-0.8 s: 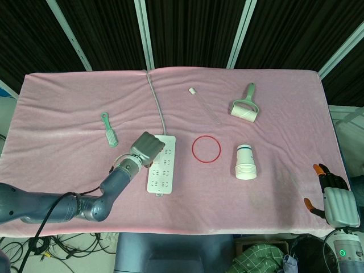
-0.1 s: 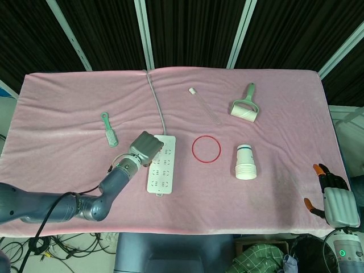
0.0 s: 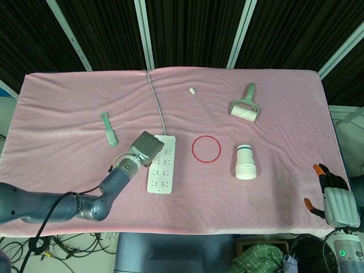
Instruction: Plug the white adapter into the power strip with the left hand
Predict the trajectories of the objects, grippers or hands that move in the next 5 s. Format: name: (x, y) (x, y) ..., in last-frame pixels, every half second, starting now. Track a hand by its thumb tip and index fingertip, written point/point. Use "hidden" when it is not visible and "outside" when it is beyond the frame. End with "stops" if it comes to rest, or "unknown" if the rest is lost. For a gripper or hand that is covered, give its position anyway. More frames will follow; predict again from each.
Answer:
left robot hand: (150, 164)/(159, 152) (152, 164)/(161, 153) (152, 165)/(161, 154) (154, 166)/(162, 155) (155, 167)/(163, 155) (155, 167)/(163, 156) (157, 167)/(165, 157) (158, 167)/(166, 157) (155, 168)/(169, 149) (143, 166)/(161, 135) (127, 162)/(143, 126)

